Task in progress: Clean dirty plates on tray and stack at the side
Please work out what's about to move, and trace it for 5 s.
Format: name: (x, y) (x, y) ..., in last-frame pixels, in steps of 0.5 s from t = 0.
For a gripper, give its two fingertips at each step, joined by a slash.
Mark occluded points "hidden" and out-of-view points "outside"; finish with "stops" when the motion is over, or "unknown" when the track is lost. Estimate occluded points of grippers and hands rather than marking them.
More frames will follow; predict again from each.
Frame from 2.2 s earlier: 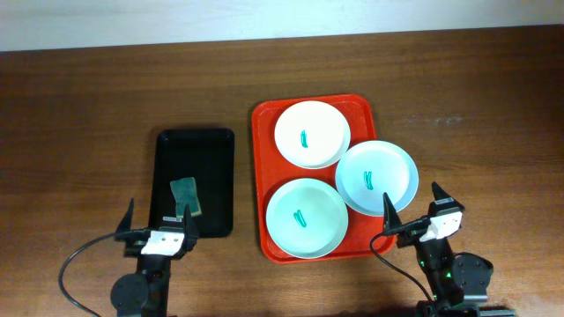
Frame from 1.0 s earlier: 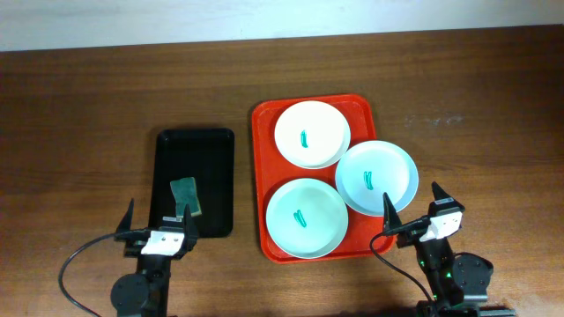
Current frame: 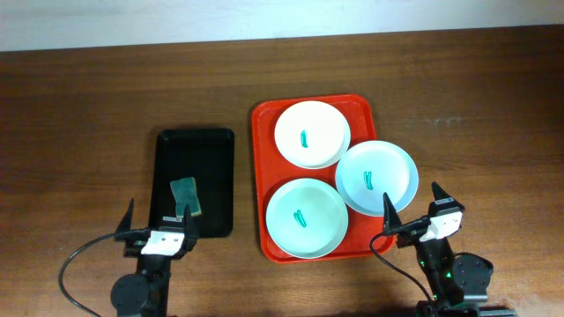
robot's left gripper: (133, 200)/(183, 205) (133, 200)/(183, 205) (133, 200)/(183, 205) (133, 195)/(185, 201) (132, 168)/(188, 181) (139, 102)/(188, 114) (163, 175)/(187, 165) (192, 192)/(192, 192) (180, 171)/(199, 166) (182, 199)/(193, 196) (190, 188)/(190, 188)
robot's right gripper: (386, 194)/(431, 185) (387, 194)/(431, 185) (385, 194)/(429, 183) (390, 187)/(434, 177) (395, 128)/(440, 127) (378, 133)/(417, 128) (362, 171)/(370, 171) (363, 190)/(369, 190) (352, 201)/(359, 202) (351, 200)/(360, 201) (351, 217)/(363, 219)

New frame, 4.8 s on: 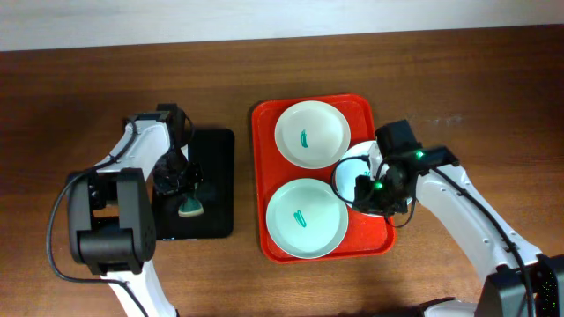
green and yellow sponge: (189, 198) (194, 178) (224, 177) (274, 191) (302, 204) (304, 206) (306, 209) (298, 202) (277, 180) (244, 181) (211, 182)
pale green plate: (307, 218) (307, 218) (307, 214) (306, 210) (306, 209) (307, 209) (309, 209) (309, 208) stops
robot's left gripper: (191, 198)/(191, 198) (188, 172)/(188, 172) (222, 171)/(222, 171) (288, 199)/(288, 199) (309, 208)/(309, 208) (290, 199)/(290, 199) (322, 208)/(322, 208) (290, 191)/(290, 191) (280, 178)/(280, 178) (194, 144)/(194, 144) (189, 183)/(204, 180)
robot's right gripper: (355, 208)/(363, 209) (341, 222)/(349, 222) (345, 209)/(345, 209) (345, 207)/(345, 207) (345, 208)/(345, 208) (345, 209)/(346, 209) (348, 210)/(348, 210) (347, 209)/(348, 209) stops

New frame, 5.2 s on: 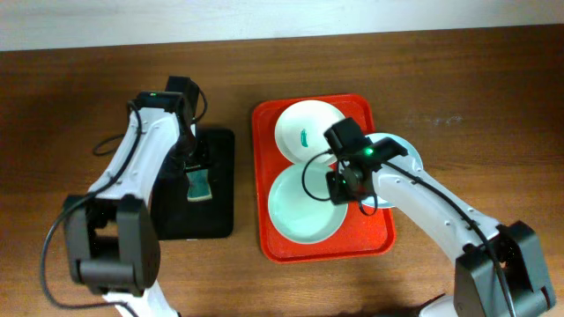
pale green plate: (308, 203) (312, 187) (268, 166) (213, 155) (193, 155) (193, 154) (193, 154) (226, 149) (406, 113) (459, 162) (462, 176)
robot's left gripper: (177, 175)/(208, 168) (147, 167)/(192, 154) (108, 187)/(150, 161) (72, 209)/(103, 171) stops
robot's right gripper: (346, 191)/(346, 190) (352, 170)/(352, 170) (322, 146)/(322, 146) (241, 136)/(241, 135) (223, 143)/(223, 142) (221, 145)/(221, 145) (220, 144)/(220, 144) (260, 144)/(260, 144) (444, 119)/(444, 120) (500, 199)/(500, 199) (478, 189)/(491, 205)

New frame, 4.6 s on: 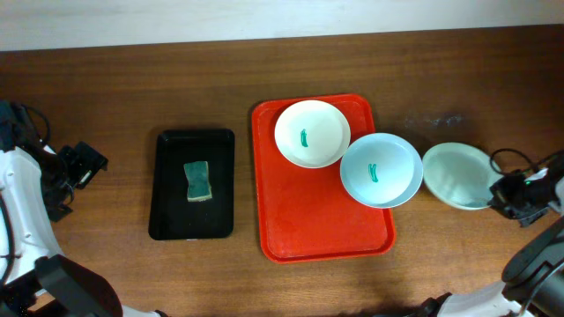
light blue plate: (382, 171) (382, 170) (382, 170) (381, 170) (381, 171) (372, 177) (329, 203) (318, 208) stops
robot's left gripper: (72, 209)/(104, 171) (72, 209)/(104, 170) (72, 209)/(104, 171) (72, 209)/(104, 171) (72, 209)/(104, 171) (72, 209)/(104, 171) (72, 209)/(104, 170) (72, 209)/(104, 171) (112, 182)/(143, 152) (177, 163)/(205, 157) (200, 179)/(200, 179)
robot's right gripper: (491, 204)/(491, 204) (465, 173)/(481, 186) (419, 161)/(436, 167) (423, 180)/(423, 180) (421, 166)/(438, 170) (415, 181)/(415, 181) (366, 204)/(367, 204) (354, 187)/(366, 186) (362, 182)/(375, 181) stops

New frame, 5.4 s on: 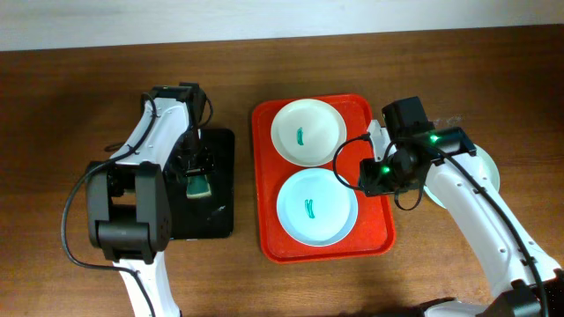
green and yellow sponge: (197, 180) (198, 182) (197, 182) (195, 173) (212, 161) (256, 167) (303, 188) (320, 197) (307, 187) (312, 192) (323, 201)
light blue plate: (317, 207) (317, 207) (317, 207) (317, 207) (317, 207) (319, 206) (322, 202) (323, 195) stops
white plate: (308, 132) (308, 132) (308, 132) (308, 132) (308, 132) (308, 132) (309, 129) (309, 122) stops
robot's left gripper: (183, 185)/(208, 182) (200, 194)/(200, 194) (181, 171)/(204, 168) (195, 186)/(195, 186) (204, 151)/(204, 151) (268, 154)/(268, 154) (302, 174)/(302, 174) (326, 190)/(326, 190) (307, 180)/(307, 180) (323, 177)/(323, 177) (326, 197)/(326, 197)
robot's right gripper: (359, 186)/(373, 184) (359, 186)/(373, 185) (359, 186)/(373, 185) (359, 187)/(373, 185) (357, 187)/(373, 188) (353, 194)/(365, 195) (359, 198)/(360, 198) (362, 199)/(362, 199) stops

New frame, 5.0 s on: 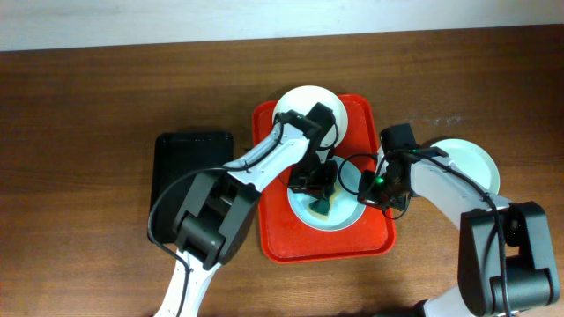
green and yellow sponge: (323, 201) (299, 179) (217, 134) (193, 176) (192, 180) (191, 180) hidden hidden hidden hidden (191, 180)
light blue plate: (327, 193) (326, 192) (326, 193) (327, 195) (328, 195) (282, 159) (212, 164) (191, 165) (183, 160) (182, 159) (210, 169)
robot's left gripper: (326, 197)/(326, 197) (301, 172)/(301, 172) (215, 123)/(215, 123) (190, 170)/(190, 169) (143, 161)/(185, 147) (61, 172)/(103, 141) stops
robot's right gripper: (364, 201)/(365, 201) (364, 201)/(364, 201) (364, 201)/(365, 201) (364, 201)/(365, 201) (365, 198)/(365, 198) (337, 151)/(337, 151) (243, 145)/(243, 145) (224, 145)/(224, 145) (220, 142)/(221, 142) (219, 140)/(219, 140) (253, 149)/(253, 149)

